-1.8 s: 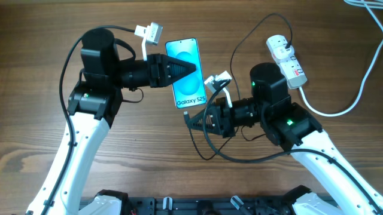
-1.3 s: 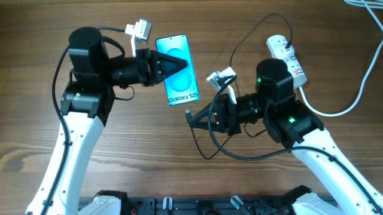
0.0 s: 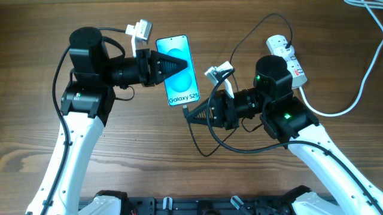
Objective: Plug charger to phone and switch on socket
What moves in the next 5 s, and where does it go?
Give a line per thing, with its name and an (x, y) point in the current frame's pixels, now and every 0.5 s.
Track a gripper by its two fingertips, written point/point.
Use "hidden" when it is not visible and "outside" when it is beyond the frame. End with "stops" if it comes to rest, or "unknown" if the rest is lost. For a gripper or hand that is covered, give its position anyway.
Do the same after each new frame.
Galaxy S25 phone with blue screen: (178, 70) (178, 70) (177, 70) (177, 68) (176, 65) (179, 68) (183, 74) (183, 74) (181, 72) (184, 76) (186, 77)
black charging cable plug: (186, 112) (186, 111) (186, 111) (186, 108) (186, 105) (187, 108) (190, 115) (190, 114) (188, 111) (191, 116) (194, 117)
robot's left gripper: (185, 64)/(186, 64) (185, 65)/(186, 64) (185, 64)/(186, 64) (185, 63)/(185, 63) (184, 60)/(184, 59) (184, 58)/(184, 57) (191, 68)/(192, 68) (191, 68)/(191, 68) (189, 66)/(189, 66) (188, 67)/(188, 67) (194, 74)/(195, 73)
robot's right gripper: (188, 119)/(188, 118) (187, 118)/(187, 118) (187, 117)/(187, 117) (190, 114)/(189, 114) (188, 108)/(188, 108) (188, 106)/(188, 106) (189, 99)/(191, 91) (189, 124)/(188, 120) (185, 120)/(185, 119) (186, 119)/(186, 119) (187, 106)/(187, 104)

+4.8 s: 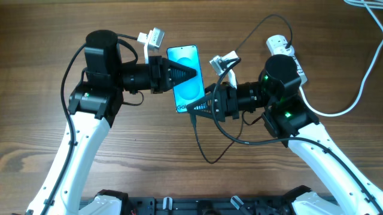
Galaxy S25 phone with blue screen: (186, 79) (186, 75) (186, 73) (182, 71) (172, 66) (170, 74) (179, 102) (182, 114) (186, 126) (192, 140) (192, 140)
robot's left gripper: (194, 73)/(194, 73) (193, 69)/(193, 69) (193, 67)/(193, 67) (193, 68)/(194, 68) (180, 62)/(180, 62) (170, 69)/(170, 69) (180, 100)/(180, 99) (187, 110)/(187, 109) (191, 125)/(192, 123) (196, 138)/(196, 137) (196, 138)/(196, 137)
robot's right gripper: (188, 109)/(188, 103) (188, 110)/(187, 104) (189, 115)/(189, 111) (190, 116)/(190, 116) (193, 124)/(193, 123) (202, 109)/(202, 109) (261, 105)/(262, 106) (270, 113)/(271, 113) (269, 117)/(270, 118) stops

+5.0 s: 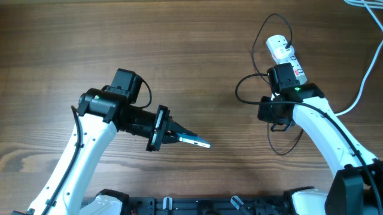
Galaxy S25 phone with blue screen: (192, 140) (192, 140) (192, 140) (192, 140) (193, 140) (192, 138) (192, 138) (193, 139) (194, 140) (201, 151) (207, 148)
robot's left gripper: (196, 138)/(196, 137) (196, 138)/(196, 137) (196, 138)/(196, 137) (196, 138)/(196, 137) (196, 138)/(196, 137) (197, 137)/(197, 136) (197, 137)/(197, 136) (196, 137)/(197, 136) (198, 139)/(198, 138) (208, 156)/(208, 155) (209, 143)/(209, 142)

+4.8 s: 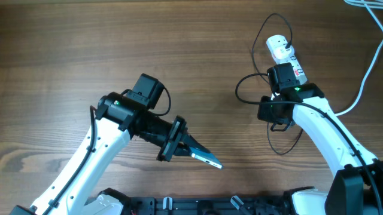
Galaxy S25 phone with blue screen: (205, 157) (203, 127) (188, 94) (178, 80) (179, 78) (179, 75) (178, 74) (178, 73) (177, 73) (171, 71) (156, 68)
black charging cable plug: hidden hidden (233, 114) (212, 121) (195, 126) (187, 111) (185, 111) (184, 110) (184, 110) (184, 109) hidden
robot's left gripper: (208, 155)/(208, 153) (200, 127)/(201, 126) (190, 84)/(190, 83) (184, 75)/(185, 75) (187, 72)/(187, 72) (186, 70)/(186, 70) (186, 69)/(186, 69) (185, 68)/(186, 68) (185, 68)/(185, 68) (174, 60)/(174, 60) (161, 63)/(161, 62)
robot's right gripper: (269, 116)/(270, 116) (267, 115)/(267, 115) (226, 122)/(226, 122) (210, 127)/(210, 127) (194, 129)/(194, 129) (185, 116)/(185, 115) (183, 117)/(183, 117) (182, 116)/(182, 115) (182, 115)/(182, 115) (183, 120)/(183, 120) (227, 119)/(228, 119)

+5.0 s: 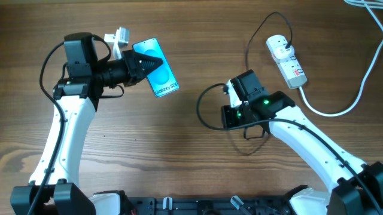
Galaxy S25 phone with blue screen: (156, 67) (156, 70) (156, 70) (156, 71) (158, 69) (168, 65) (181, 63) (186, 65) stops
black charging cable plug: hidden hidden hidden hidden (197, 113) (195, 111) (192, 109) (191, 108) (191, 106) stops
robot's left gripper: (161, 62)/(161, 62) (161, 65)/(161, 65) (161, 65)/(161, 65) (161, 65)/(161, 65) (165, 61)/(165, 61) (176, 59)/(176, 59) (187, 57)/(187, 57) (194, 61)/(194, 61) stops
robot's right gripper: (225, 120)/(225, 120) (234, 123)/(235, 123) (231, 125)/(238, 124) (233, 127)/(234, 127) (201, 122)/(202, 122) (194, 116)/(194, 116) (193, 118)/(193, 118) (192, 117)/(192, 117) (192, 115)/(192, 115) stops

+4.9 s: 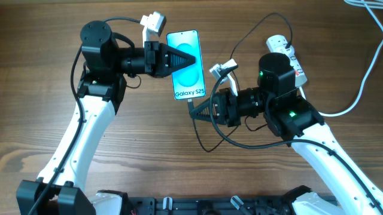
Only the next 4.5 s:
Galaxy S25 phone with blue screen: (186, 64) (186, 63) (186, 62) (185, 60) (184, 59) (183, 57) (184, 60) (187, 70) (193, 75) (200, 81)
black charging cable plug: (191, 105) (192, 103) (194, 101) (194, 100) (193, 98) (192, 96) (191, 100) (190, 111) (193, 116) (199, 121)
robot's left gripper: (194, 61)/(194, 61) (194, 58)/(194, 58) (194, 57)/(194, 57) (193, 56)/(193, 56) (193, 55)/(193, 55) (192, 53)/(192, 53) (191, 51)/(191, 51) (195, 67)/(195, 67) (206, 72)/(206, 72) (208, 78)/(208, 78)
robot's right gripper: (192, 114)/(192, 114) (196, 109)/(196, 109) (196, 108)/(196, 108) (196, 107)/(196, 107) (195, 105)/(195, 105) (193, 102)/(193, 102) (193, 100)/(193, 100) (192, 94)/(197, 85) (194, 96)/(195, 91) (198, 96)/(200, 93)

